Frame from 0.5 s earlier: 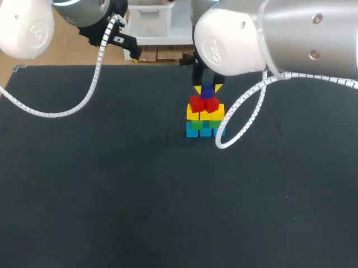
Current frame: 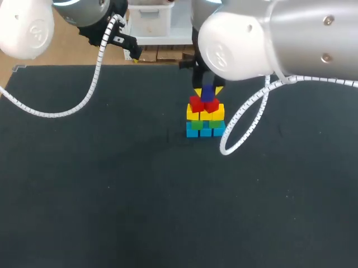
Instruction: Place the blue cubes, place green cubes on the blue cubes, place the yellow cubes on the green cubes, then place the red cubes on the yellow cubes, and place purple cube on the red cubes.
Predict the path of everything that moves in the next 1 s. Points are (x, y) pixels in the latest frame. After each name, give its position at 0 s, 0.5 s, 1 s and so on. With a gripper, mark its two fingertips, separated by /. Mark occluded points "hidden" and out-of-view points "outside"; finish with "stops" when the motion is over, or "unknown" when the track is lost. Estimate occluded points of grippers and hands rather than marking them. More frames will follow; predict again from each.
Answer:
robot's right gripper: (203, 95)/(214, 94) (198, 95)/(219, 93) (193, 85)/(228, 79)

